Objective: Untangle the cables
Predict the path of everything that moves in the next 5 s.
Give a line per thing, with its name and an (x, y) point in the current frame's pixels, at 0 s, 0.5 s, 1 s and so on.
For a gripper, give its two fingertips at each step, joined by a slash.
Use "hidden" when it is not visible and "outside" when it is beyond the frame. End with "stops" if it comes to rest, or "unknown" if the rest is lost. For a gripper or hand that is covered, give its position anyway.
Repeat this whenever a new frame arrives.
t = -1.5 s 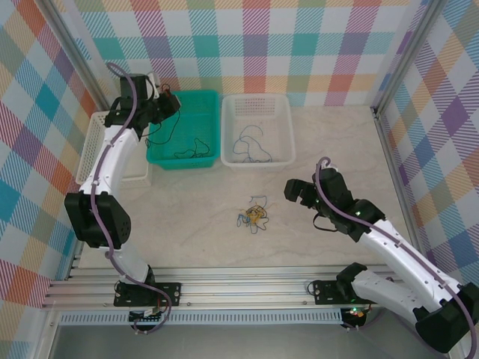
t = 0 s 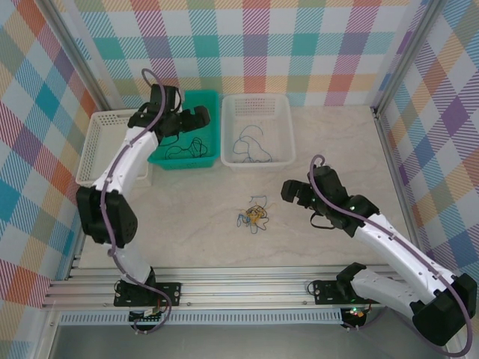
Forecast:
robot's left gripper: (180, 125)/(205, 118) (203, 172)/(229, 167) (205, 201)/(230, 194) (212, 206)/(236, 199) (209, 207)/(232, 199) (209, 206)/(232, 199) (212, 205)/(235, 198) (217, 199)/(241, 196) (235, 188)/(255, 196) (254, 192)/(270, 207) (265, 190)/(265, 190)
robot's right gripper: (287, 188)/(313, 194) (279, 206)/(303, 214) (273, 213)/(292, 218) (275, 207)/(283, 210) (270, 204)/(278, 208) (269, 203)/(273, 205) (271, 198)/(271, 199) (273, 191)/(273, 191) (275, 190)/(275, 190) (270, 185)/(270, 185) (266, 185)/(282, 185)

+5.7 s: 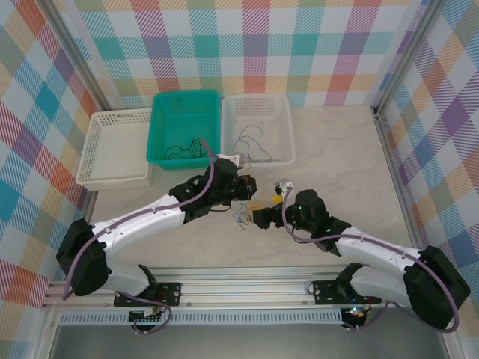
yellow cable: (252, 200) (251, 200) (251, 200) (245, 196) (238, 192) (230, 189) (224, 195) (210, 200) (200, 203) (202, 202) (213, 194)
yellow cable: (254, 213) (252, 212) (253, 214) hidden hidden hidden hidden hidden (303, 206) (305, 206) hidden
blue cable: (245, 216) (245, 218) (246, 218) (256, 221) (265, 224) (275, 226) (284, 225) (290, 224) (296, 221) stops
black cable: (254, 218) (252, 219) (252, 220) (260, 221) (268, 222) (277, 223) (285, 222) (291, 220) (298, 217) (302, 218) (301, 221)
robot's left gripper: (254, 184)/(255, 184) (256, 184)/(256, 184) (256, 184)/(257, 183) (246, 173)/(247, 173) (223, 167)/(223, 167) (178, 163)/(179, 163) (139, 173)/(140, 173) (107, 176)/(108, 175) (79, 190)/(80, 189) (115, 180)/(116, 179) (168, 170)/(168, 169)
robot's right gripper: (252, 210)/(271, 199) (242, 202)/(259, 190) (249, 196)/(257, 193) (267, 207)/(274, 207) (268, 206)/(276, 206) (277, 208)/(283, 208) (290, 206)/(291, 207) (298, 208)/(299, 208) (303, 208)/(304, 208) (303, 203)/(309, 206) (287, 197)/(303, 202)

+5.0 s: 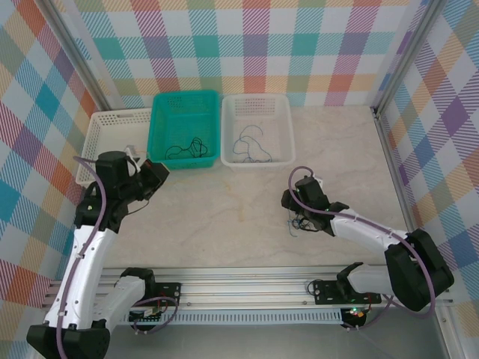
yellow cable: (213, 194) (202, 209) (201, 211) (201, 209) (200, 207) (200, 203) (199, 196) (196, 189) (185, 184) (177, 178) (164, 169)
robot's left gripper: (167, 170)/(168, 169) (178, 177)/(179, 177) (176, 177)/(177, 176) (176, 177)/(177, 176) (177, 167)/(177, 166) (177, 162)/(177, 161) (177, 154)/(177, 153) (177, 150)/(177, 149) (119, 142)/(120, 141) (94, 141)/(95, 140) (108, 143)/(108, 142)
robot's right gripper: (287, 197)/(303, 202) (287, 194)/(311, 201) (279, 193)/(302, 196) (246, 209)/(267, 202) (219, 213)/(240, 207) (209, 211)/(230, 207) (204, 206)/(223, 203) (190, 201)/(204, 197) (225, 206)/(225, 206) (230, 197)/(231, 197) (244, 187)/(245, 187)

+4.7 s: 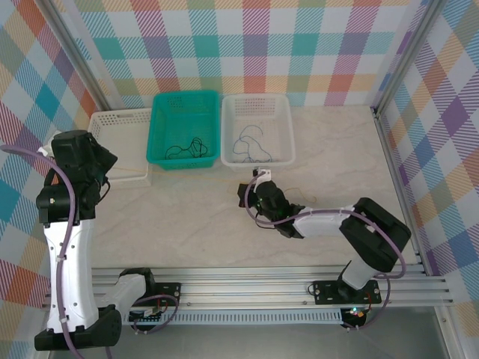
yellow cable: (174, 176) (158, 165) (141, 153) (122, 140) (110, 135) (125, 159) (129, 166) stops
robot's left gripper: (94, 155)/(95, 154) (105, 124)/(105, 123) (58, 77)/(59, 76) (43, 66)/(43, 65) (54, 60)/(55, 60) (98, 125)/(99, 124) (114, 158)/(122, 151) (118, 148)/(141, 133) (134, 157)/(157, 140) (147, 175)/(169, 157) (174, 192)/(196, 176)
robot's right gripper: (242, 185)/(242, 185) (231, 193)/(239, 190) (228, 192)/(251, 184) (236, 193)/(260, 186) (241, 195)/(265, 188) (244, 195)/(268, 189) (249, 195)/(275, 192) (258, 192)/(285, 192) (280, 191)/(306, 196) (303, 187)/(329, 195) (291, 198)/(314, 205)

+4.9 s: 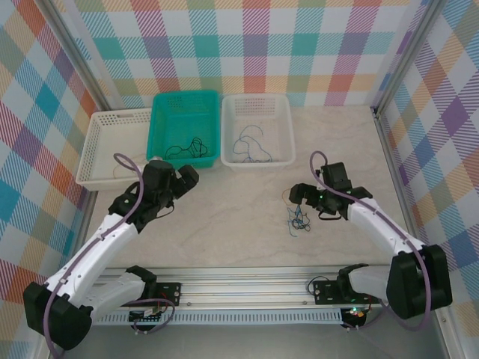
yellow cable: (298, 199) (290, 203) (280, 207) (266, 209) (263, 210) (260, 210) (260, 209) stops
blue cable: (297, 222) (293, 224) (287, 227) (278, 230) stops
black cable: (301, 221) (297, 222) (291, 223) (281, 224) stops
robot's left gripper: (170, 190)/(192, 174) (179, 193)/(201, 178) (188, 191)/(210, 178) (197, 193)/(219, 184) (203, 201)/(226, 193) (202, 201)/(225, 193) (202, 199)/(225, 190) (213, 194)/(235, 188) (234, 196)/(250, 197) (242, 200)/(253, 203) (245, 197)/(246, 197)
robot's right gripper: (294, 196)/(317, 203) (288, 210)/(300, 213) (262, 215)/(267, 214) (244, 216)/(256, 210) (262, 211)/(276, 206) (265, 208)/(272, 205) (267, 203)/(268, 202) (266, 197)/(266, 197) (261, 195)/(261, 195) (258, 195)/(259, 195) (255, 198)/(255, 197)

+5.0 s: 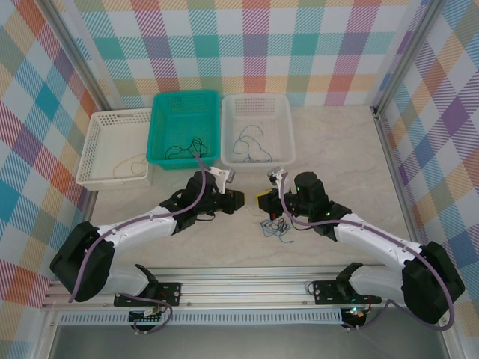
yellow cable: (258, 206) (252, 200) (250, 199) (248, 199) (242, 199) (232, 199) (203, 197) (171, 194) hidden hidden (128, 163)
robot's left gripper: (245, 197)/(246, 197) (235, 190)/(236, 190) (235, 190)/(236, 190) (234, 188)/(234, 188) (227, 188)/(228, 188) (213, 188)/(214, 188) (181, 185)/(182, 185) (149, 179)/(150, 179) (138, 172)/(139, 172) (117, 159)/(118, 159) (103, 141)/(103, 141)
robot's right gripper: (255, 198)/(255, 197) (258, 204)/(271, 197) (248, 216)/(263, 208) (255, 208)/(266, 205) (267, 211)/(274, 210) (270, 212)/(276, 211) (269, 211)/(279, 210) (267, 201)/(285, 200) (275, 195)/(298, 196) (284, 198)/(310, 201) (289, 199)/(316, 204)

